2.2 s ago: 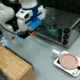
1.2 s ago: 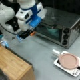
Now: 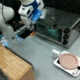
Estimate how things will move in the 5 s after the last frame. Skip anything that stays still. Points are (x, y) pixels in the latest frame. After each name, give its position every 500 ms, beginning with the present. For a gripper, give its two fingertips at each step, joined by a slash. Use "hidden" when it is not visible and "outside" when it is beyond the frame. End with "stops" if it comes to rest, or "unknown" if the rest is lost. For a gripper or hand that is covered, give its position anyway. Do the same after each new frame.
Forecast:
glass oven door: (48, 31) (48, 31) (48, 31) (48, 31) (48, 31) (48, 31) (48, 32) (47, 32) (46, 33) (45, 34) (45, 34)
robot gripper: (33, 27)/(40, 19) (38, 24)/(43, 16) (41, 22)/(47, 14) (43, 23)/(48, 15) (44, 24)/(49, 16) (45, 24)/(49, 19) (46, 24)/(46, 23) (45, 25)/(45, 24) (43, 28)/(43, 27) (41, 31)/(42, 30) (40, 33)/(41, 32)

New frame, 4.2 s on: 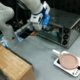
glass oven door: (46, 33) (45, 34) (44, 35) (44, 36) (43, 37) (42, 38) (42, 39) (42, 39) (41, 43) (41, 44) (41, 44)
pink lidded pan with white handle: (68, 61) (68, 61) (68, 61) (68, 61) (68, 61) (68, 61) (68, 61) (68, 61) (69, 61) (70, 62) (70, 62)
robot gripper: (42, 30)/(42, 28) (41, 32)/(41, 31) (40, 34)/(41, 33) (39, 37)/(40, 36) (38, 40)/(39, 39) (38, 42)/(39, 41) (38, 44)/(41, 39) (38, 46)/(42, 38) (37, 46)/(41, 38) (37, 46)/(42, 37) (39, 46)/(43, 37)

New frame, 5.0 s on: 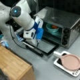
robot gripper: (39, 46)/(43, 37) (41, 43)/(45, 34) (44, 40)/(47, 31) (44, 40)/(47, 31) (46, 39)/(47, 31) (47, 39)/(47, 31) (49, 38)/(47, 30) (51, 37)/(48, 30) (51, 37)/(48, 30) (52, 37)/(48, 30) (51, 36)/(49, 31)

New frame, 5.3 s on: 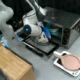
metal oven tray: (53, 31) (53, 31) (53, 31) (52, 31) (52, 32) (51, 33) (50, 34) (49, 35) (48, 36) (48, 37) (47, 38)
mint green bowl: (53, 27) (53, 27) (52, 27) (52, 28) (51, 28) (50, 29) (49, 31) (48, 32) (47, 32) (47, 33) (48, 33)
orange toy carrot: (55, 26) (55, 26) (54, 27) (54, 27) (53, 28) (52, 29) (51, 30) (50, 31) (49, 32) (48, 32) (49, 33)
robot gripper: (51, 34)/(50, 33) (50, 34)/(50, 33) (50, 34)/(50, 33) (49, 35)/(49, 34) (48, 35)/(47, 35) (46, 37)/(46, 36) (45, 38)/(44, 37) (44, 39)/(43, 38) (43, 40)/(43, 39) (42, 41)/(42, 39) (43, 43)/(41, 37)

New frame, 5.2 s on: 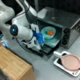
orange toy carrot: (50, 33) (48, 35) (47, 36) stops
robot gripper: (43, 44)/(41, 36) (43, 45)/(41, 36) (42, 45)/(42, 36) (41, 45)/(43, 35) (42, 43)/(45, 34) (43, 42)/(46, 33) (43, 42)/(46, 33) (43, 42)/(47, 34) (42, 42)/(47, 34) (41, 42)/(47, 35) (41, 43)/(47, 35)

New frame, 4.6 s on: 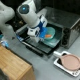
orange toy carrot: (48, 36) (48, 36) (48, 36) (48, 36) (48, 36) (48, 36) (48, 36) (47, 36) (47, 36) (47, 35) (47, 34)
robot gripper: (41, 42)/(47, 35) (41, 43)/(47, 35) (42, 44)/(47, 36) (42, 44)/(48, 37) (42, 44)/(48, 37) (42, 44)/(48, 37) (43, 43)/(47, 38) (44, 40)/(45, 39) (44, 40)/(45, 39) (44, 39)/(44, 38) (44, 38)/(44, 37)

